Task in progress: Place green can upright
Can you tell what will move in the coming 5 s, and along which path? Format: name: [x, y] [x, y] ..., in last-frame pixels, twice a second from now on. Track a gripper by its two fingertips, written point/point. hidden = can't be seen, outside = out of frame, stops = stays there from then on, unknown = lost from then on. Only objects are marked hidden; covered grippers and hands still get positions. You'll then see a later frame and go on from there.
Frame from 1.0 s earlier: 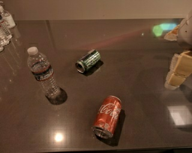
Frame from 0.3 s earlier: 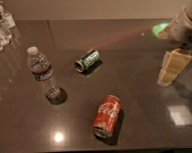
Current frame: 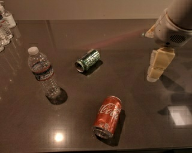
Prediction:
green can: [88, 61] [88, 61] [88, 61] [87, 61] [88, 61] [88, 61] [88, 61] [88, 61] [88, 60] [88, 53] [91, 45]
robot gripper: [151, 80]/[146, 35] [138, 74]/[131, 33] [126, 69]/[116, 32] [114, 69]/[98, 35] [105, 69]/[84, 40] [98, 69]/[76, 45] [94, 71]/[76, 52] [91, 72]/[76, 59] [89, 71]/[76, 60] [87, 64]/[77, 52] [87, 55]/[79, 42]

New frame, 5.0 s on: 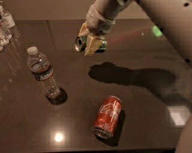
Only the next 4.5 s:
green can: [91, 45] [94, 42] [97, 42] [102, 43] [107, 45] [111, 51] [114, 56] [114, 58] stops
robot gripper: [87, 55]/[79, 42] [86, 50]/[82, 36] [87, 46]/[88, 32] [92, 44]/[94, 32] [98, 45]/[102, 34] [103, 50]/[106, 40] [106, 54]/[109, 45] [107, 56]/[110, 48] [107, 58]/[111, 50] [106, 58]/[111, 48]

